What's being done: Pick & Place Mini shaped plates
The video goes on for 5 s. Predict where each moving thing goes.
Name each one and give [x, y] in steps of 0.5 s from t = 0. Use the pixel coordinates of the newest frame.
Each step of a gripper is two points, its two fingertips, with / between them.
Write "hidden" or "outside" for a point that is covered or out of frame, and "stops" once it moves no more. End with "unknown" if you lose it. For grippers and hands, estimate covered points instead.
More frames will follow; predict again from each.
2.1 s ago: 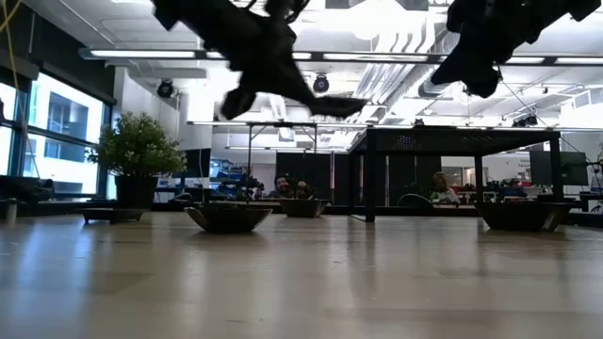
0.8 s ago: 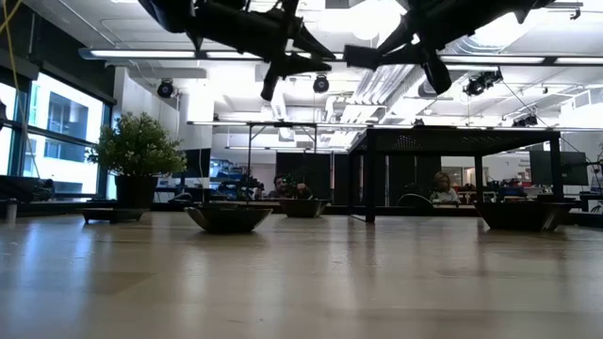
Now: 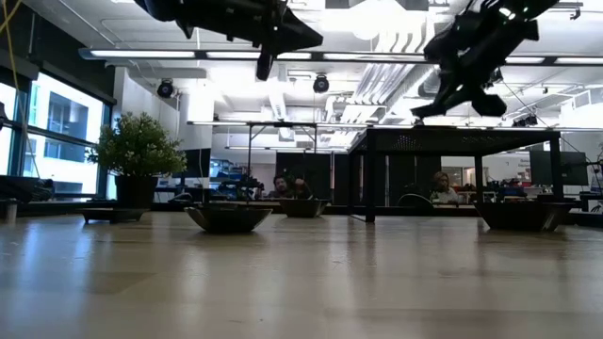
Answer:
small dark shallow plate: [429, 110] [430, 126] stops
dark deep square dish: [523, 217] [523, 217] [523, 217] [523, 217] [523, 217] [520, 217] [510, 208] [483, 166] [425, 58] [434, 99] [432, 120]
robot's left gripper: [322, 43]/[322, 41] [320, 49]/[321, 48] [315, 59]/[315, 59] [284, 87]/[284, 87] [278, 84]/[278, 84] stops
robot's right gripper: [431, 112]/[433, 114] [428, 119]/[434, 125] [434, 75]/[435, 77] [464, 66]/[465, 67] [522, 144]/[524, 145] [541, 200]/[572, 203] [546, 219]/[551, 220] [523, 169]/[524, 169] [443, 62]/[443, 63] [459, 100]/[459, 100] [447, 126]/[447, 126]

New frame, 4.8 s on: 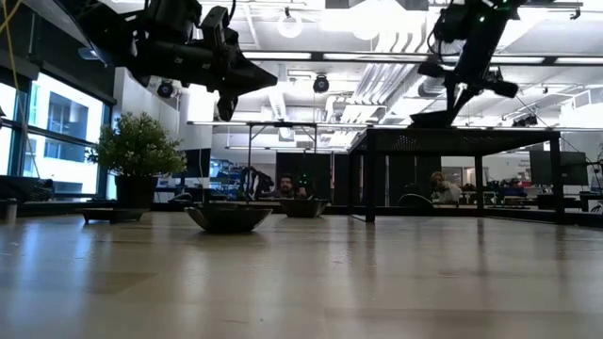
dark footed square plate: [113, 216] [113, 216] [113, 216] [113, 216] [113, 216] [113, 216] [113, 216] [113, 216] [113, 216] [112, 216] [132, 204]
robot's left gripper: [277, 82]/[277, 82] [277, 83]/[277, 82] [277, 84]/[277, 84] [273, 101]/[273, 101] [259, 115]/[259, 115] [243, 120]/[243, 120] [221, 164]/[226, 156] [158, 189]/[159, 187] [140, 201]/[131, 200] [131, 211]/[128, 210] [137, 202]/[137, 202]
robot's right gripper: [449, 120]/[449, 121] [446, 124]/[451, 125] [443, 102]/[447, 104] [398, 49]/[398, 50] [397, 35]/[398, 35] [399, 39]/[399, 39] [399, 40]/[399, 41] stops

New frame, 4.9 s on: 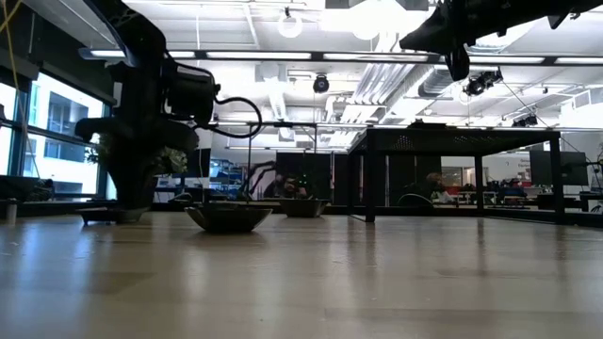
dark footed square plate: [112, 216] [209, 159] [334, 163] [365, 194] [373, 207] [384, 222] [384, 222] [384, 222] [385, 222] [378, 198] [361, 105]
robot's left gripper: [131, 208]/[130, 208] [216, 153]/[216, 153] [312, 161]/[312, 161] [347, 189]/[347, 189] [353, 202]/[353, 202] [350, 199]/[361, 189] [306, 127]/[306, 126] [269, 131]/[269, 131] [269, 129]/[269, 129] stops
robot's right gripper: [399, 45]/[399, 46] [399, 44]/[399, 45] [400, 45]/[400, 45] [401, 49]/[401, 49] [401, 48]/[401, 49] [404, 51]/[404, 51] [434, 102]/[434, 102] [429, 179]/[440, 190] [397, 211]/[407, 220] [394, 209]/[395, 210] [378, 89]/[378, 89]

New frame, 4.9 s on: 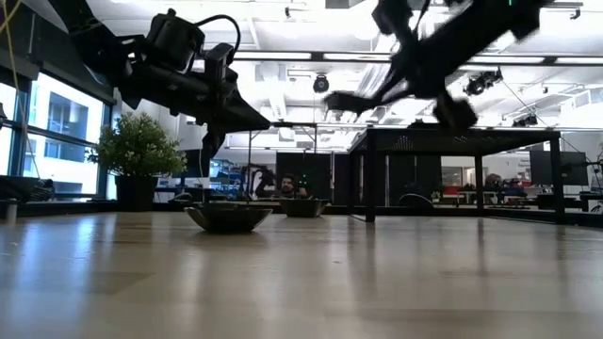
dark footed square plate: [350, 103] [407, 115] [429, 121] [429, 123] stops
robot's left gripper: [270, 126]/[270, 126] [270, 124]/[270, 124] [270, 125]/[270, 125] [270, 124]/[270, 124] [270, 124]/[270, 124] [270, 124]/[270, 123] [270, 123]/[270, 123] [269, 126]/[269, 126] [266, 132]/[266, 132] [261, 142]/[261, 142] [260, 143]/[260, 143]
robot's right gripper: [368, 109]/[368, 109] [441, 101]/[441, 101] [438, 118]/[441, 120] [441, 115]/[444, 116] [440, 116]/[445, 118] [436, 121]/[437, 121] [436, 114]/[438, 115] [424, 79]/[424, 80] [481, 51]/[481, 52] outside outside

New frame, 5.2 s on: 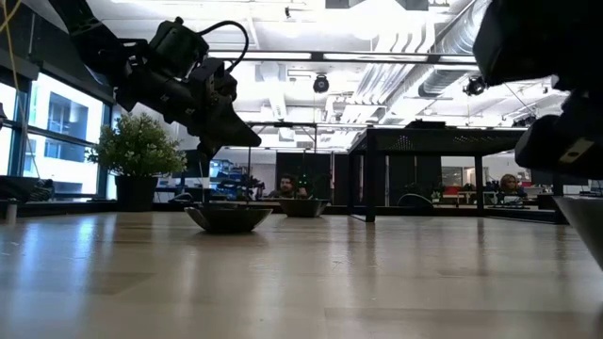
dark glossy angular bowl: [597, 231] [596, 233] [594, 236] [580, 211] [530, 144] [409, 70] [400, 86] [419, 112] [431, 119] hidden hidden
robot's left gripper: [260, 143]/[260, 143] [260, 143]/[260, 143] [260, 143]/[260, 143] [257, 147]/[257, 147] [258, 147]/[258, 146] [265, 140]/[265, 140] [272, 131]/[272, 131] [272, 131]/[272, 131] [273, 130]/[273, 130] [272, 131]/[272, 131] [250, 138]/[250, 138]
robot's right gripper: outside [538, 77]/[537, 79] outside outside [527, 107]/[527, 107] [401, 57]/[401, 57] [411, 87]/[411, 87] [436, 107]/[436, 107] [437, 110]/[437, 110] [436, 104]/[437, 105] [380, 60]/[381, 60]

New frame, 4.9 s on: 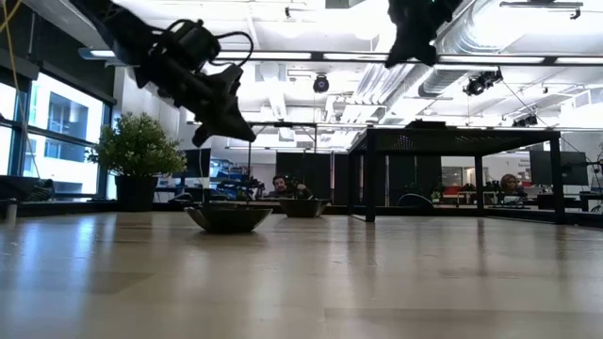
dark shallow round bowl: [215, 207] [215, 207] [215, 207] [215, 207] [214, 204] [241, 179] [323, 166] [371, 181] [380, 203] [387, 220] [387, 220]
robot's left gripper: [255, 139]/[255, 138] [233, 147]/[233, 147] [227, 184]/[234, 184] [222, 201]/[229, 203] [223, 202]/[223, 202] [238, 166]/[238, 166] [300, 152]/[300, 152] [347, 208]/[347, 208] [347, 204]/[339, 210] [293, 122]/[293, 121] [252, 107]/[252, 107]
robot's right gripper: [387, 68]/[387, 68] [377, 46]/[377, 46] [378, 44]/[378, 44] [378, 43]/[378, 43] [375, 38]/[375, 38] [375, 38]/[375, 38] [376, 32]/[376, 32] [377, 28]/[377, 28] [378, 25]/[378, 26] [396, 59]/[396, 60] [410, 111]/[410, 112]

